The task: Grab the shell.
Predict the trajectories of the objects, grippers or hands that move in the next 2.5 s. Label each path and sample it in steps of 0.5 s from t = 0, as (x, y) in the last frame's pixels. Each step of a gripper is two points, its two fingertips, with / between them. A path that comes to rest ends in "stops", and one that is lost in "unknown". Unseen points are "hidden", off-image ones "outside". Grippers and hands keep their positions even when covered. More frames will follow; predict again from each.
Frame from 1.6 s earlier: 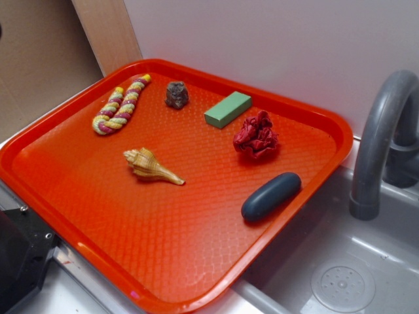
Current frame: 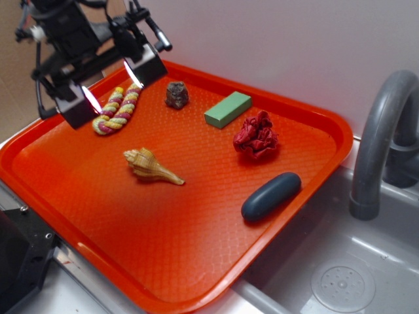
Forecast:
tan spiral seashell: (151, 167) (151, 167) (153, 166) (161, 163) (151, 134) (150, 59)
robot's right gripper: (98, 113)/(149, 81) (123, 137)/(169, 108) (124, 167)/(168, 142) (147, 186)/(182, 164) (129, 156)/(162, 143) (143, 61)/(179, 56)

